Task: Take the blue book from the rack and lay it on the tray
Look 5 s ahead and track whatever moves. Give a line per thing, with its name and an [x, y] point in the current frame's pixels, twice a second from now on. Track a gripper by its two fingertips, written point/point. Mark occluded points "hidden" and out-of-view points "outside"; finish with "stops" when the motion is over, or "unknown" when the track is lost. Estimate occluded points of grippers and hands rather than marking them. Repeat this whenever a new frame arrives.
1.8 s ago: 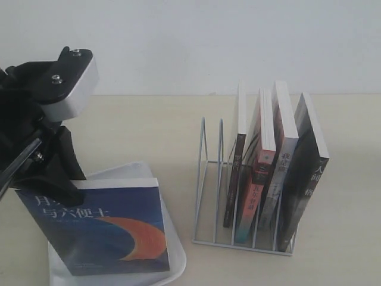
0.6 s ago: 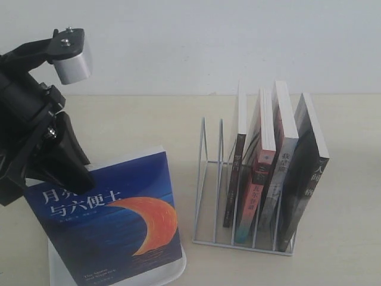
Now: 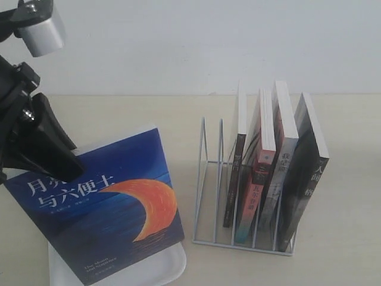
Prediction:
blue book with orange moon: [107, 206] [95, 226] [96, 231] [96, 231] [95, 231] [95, 230] [96, 232] [102, 233] [105, 229] [105, 226] [103, 222]
black robot gripper: [79, 175]/[78, 156] [71, 195]/[72, 178] [74, 200]/[75, 182] [74, 200]/[75, 182] [73, 200]/[75, 182] [73, 199]/[75, 182] [75, 201]/[76, 183] [83, 200]/[83, 182] [87, 193]/[87, 175] [88, 192]/[85, 169] [88, 193]/[83, 163]

